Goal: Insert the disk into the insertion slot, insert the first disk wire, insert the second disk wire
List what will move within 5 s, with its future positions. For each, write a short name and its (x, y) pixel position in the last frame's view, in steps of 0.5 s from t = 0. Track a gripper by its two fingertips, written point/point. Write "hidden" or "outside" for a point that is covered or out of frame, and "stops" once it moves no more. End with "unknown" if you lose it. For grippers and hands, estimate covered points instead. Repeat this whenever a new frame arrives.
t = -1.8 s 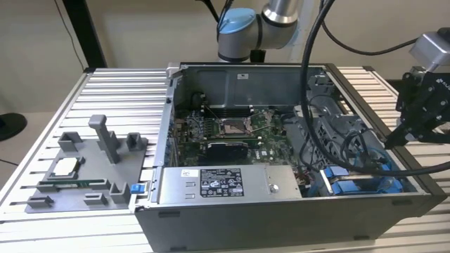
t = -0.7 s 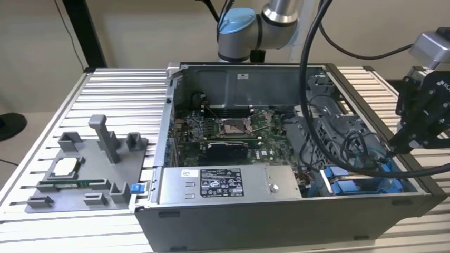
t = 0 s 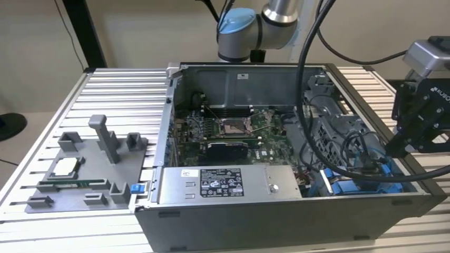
gripper: (394, 150)/(394, 150) (393, 150)/(393, 150) (393, 150)/(393, 150) (393, 150)/(393, 150) (384, 126)/(417, 167) (384, 127)/(418, 168) (384, 127)/(418, 169) (383, 128)/(418, 170) (383, 129)/(417, 170) (393, 153)/(393, 153) (393, 153)/(393, 153)

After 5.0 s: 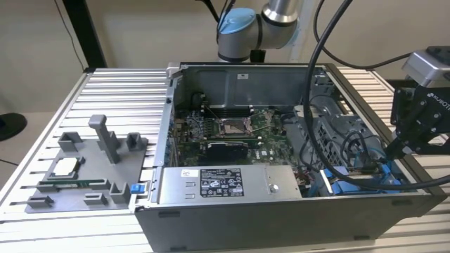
blue disk cable: (375, 153) (374, 151) (372, 149) (370, 148) (362, 148) (355, 148) (349, 148) (348, 146) stops
gripper: (393, 153)/(393, 153) (393, 151)/(393, 151) (394, 146)/(394, 146) (385, 145)/(385, 145) (374, 145)/(374, 145) (362, 147)/(362, 147) (359, 149)/(359, 149) (361, 150)/(361, 150) (359, 153)/(359, 153) stops

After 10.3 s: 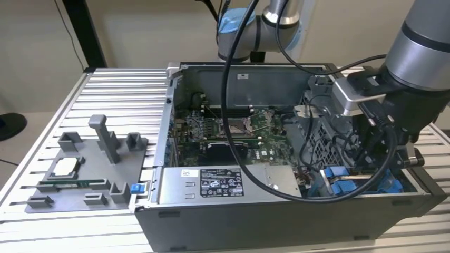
gripper: (362, 160)/(362, 160) (361, 161)/(361, 161) (361, 162)/(361, 162) (361, 162)/(361, 162) (361, 162)/(361, 162) (361, 162)/(361, 162) (360, 165)/(360, 165) (359, 166)/(359, 166) (349, 142)/(376, 184) (353, 137)/(380, 180) (358, 128)/(388, 171)

